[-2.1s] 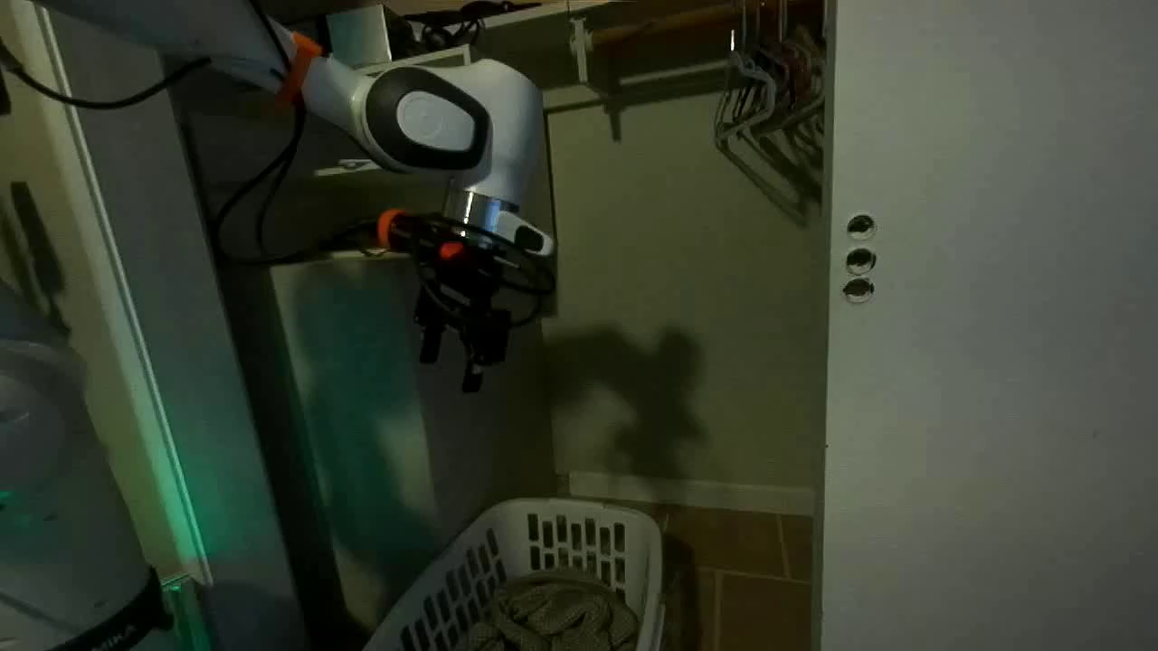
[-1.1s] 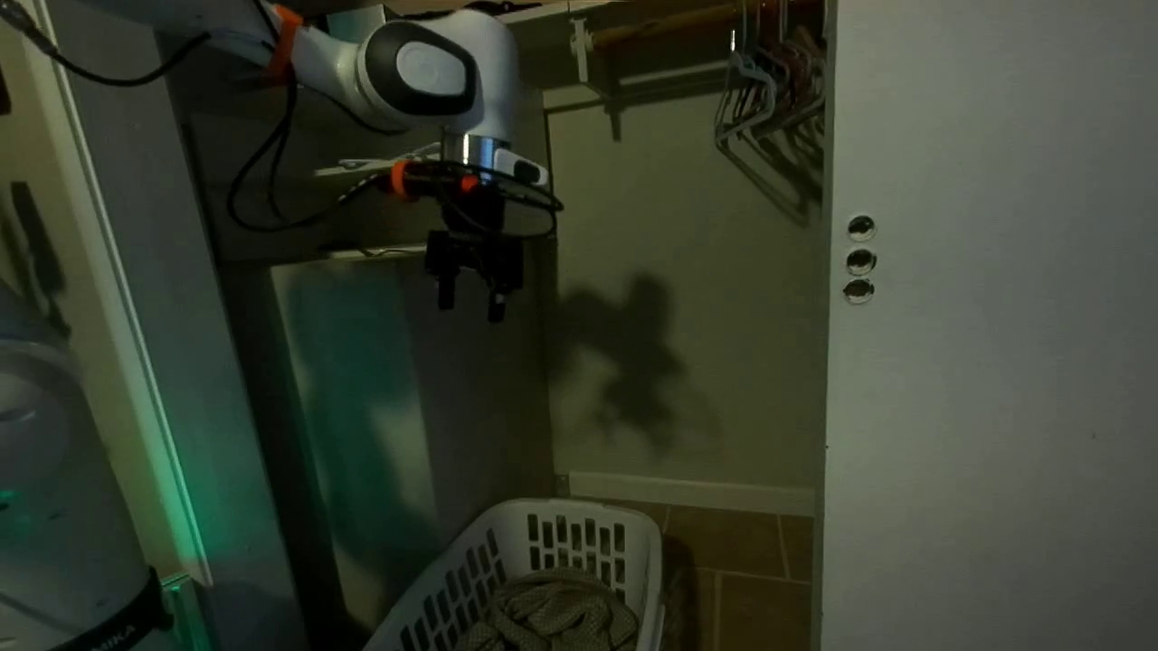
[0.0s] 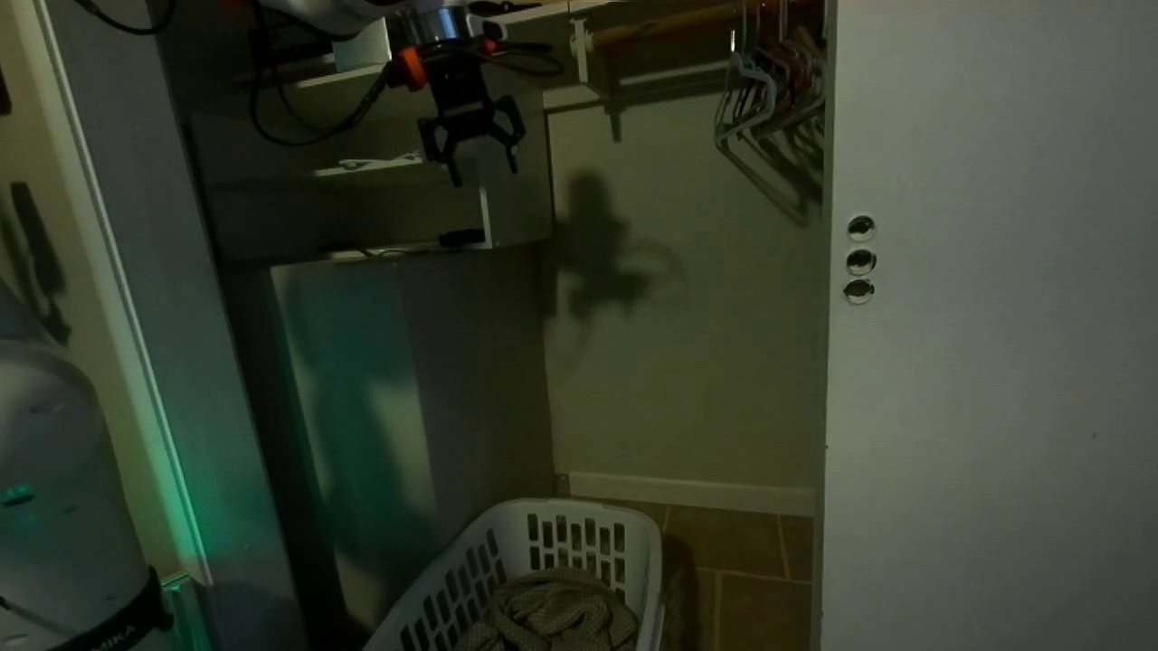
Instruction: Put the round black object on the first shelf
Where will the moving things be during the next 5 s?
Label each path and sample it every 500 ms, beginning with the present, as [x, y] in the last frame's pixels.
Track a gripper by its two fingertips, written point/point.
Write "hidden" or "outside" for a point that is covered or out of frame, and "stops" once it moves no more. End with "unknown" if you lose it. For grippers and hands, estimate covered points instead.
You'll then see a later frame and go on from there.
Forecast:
gripper: [514, 172]/[463, 185] [507, 131]/[459, 146] [474, 55]/[429, 76] [441, 15]/[397, 34] [434, 14]/[390, 29] [441, 21]/[397, 35] [452, 22]/[409, 33] [458, 28]/[416, 37] [459, 35]/[419, 43] [453, 44]/[430, 47] [452, 44]/[427, 47]

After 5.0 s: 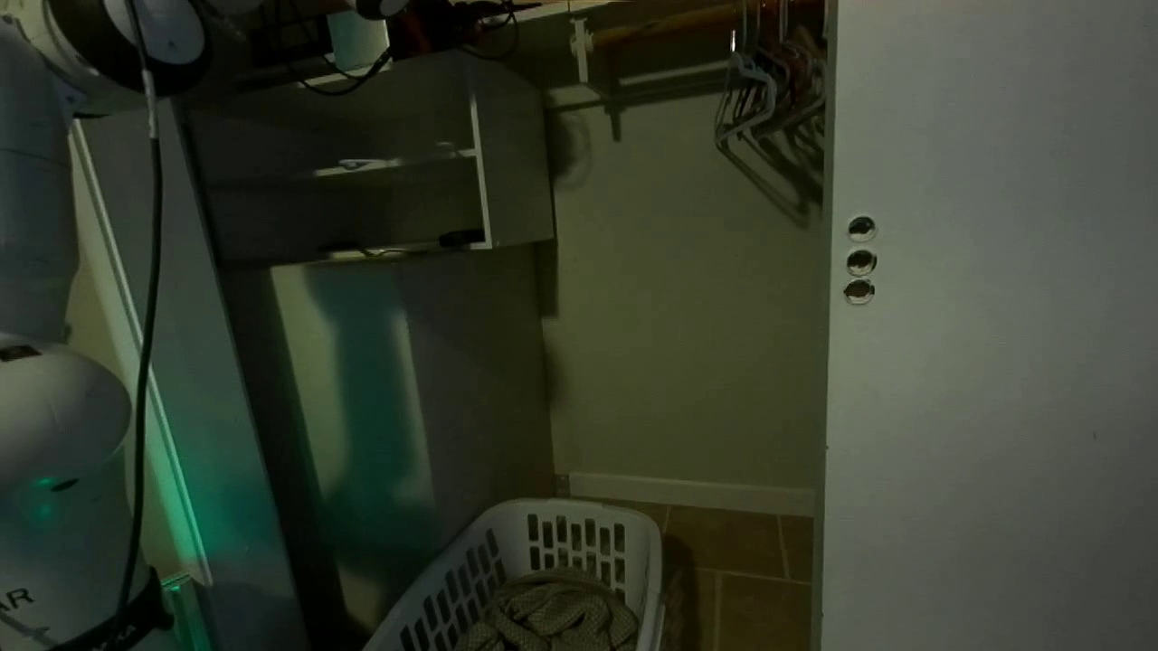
round black object: [431, 34] [428, 30] [420, 25] [409, 25] [396, 46] [391, 73] [403, 88] hidden hidden hidden [440, 138]
gripper: [452, 44]/[427, 47] [449, 40]/[429, 43] [442, 18]/[421, 21] [426, 14]/[404, 17] [410, 47]/[387, 48] [403, 80]/[380, 78] [424, 92]/[402, 92] [434, 112]/[413, 112] [446, 129]/[426, 128] [453, 133]/[433, 133] [454, 135]/[435, 135]

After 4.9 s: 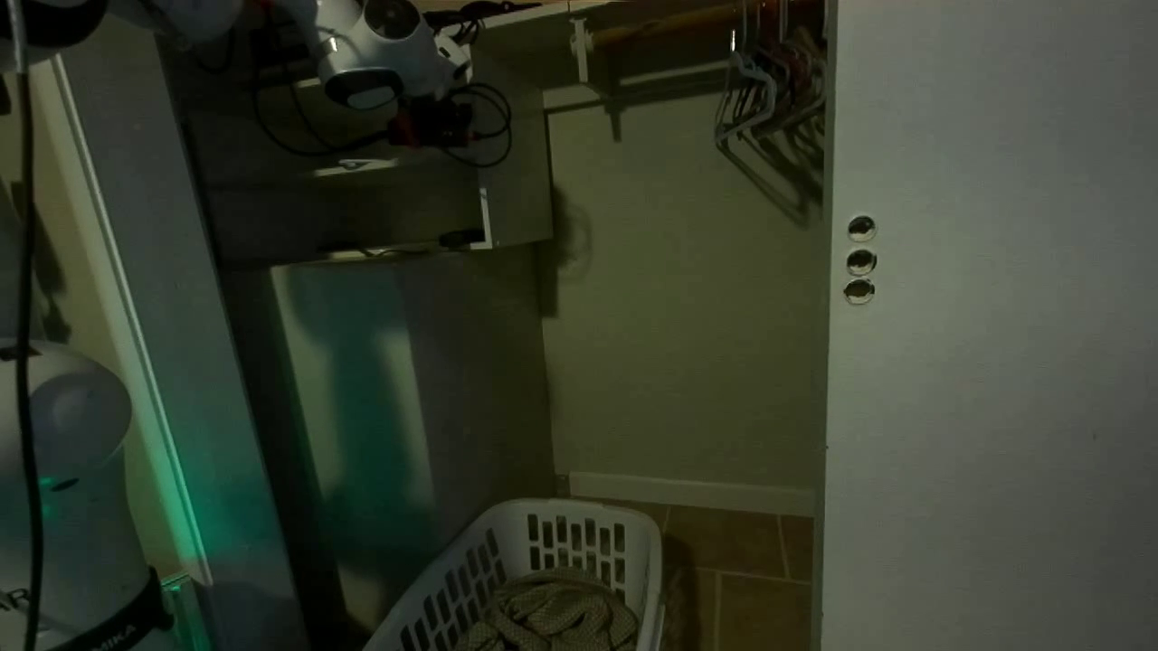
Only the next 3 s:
gripper: [454, 135]/[434, 134] [456, 135]/[436, 135] [458, 135]/[437, 136] [461, 128]/[420, 129] [456, 115]/[414, 116] [426, 98]/[378, 96] [400, 95]/[345, 92]

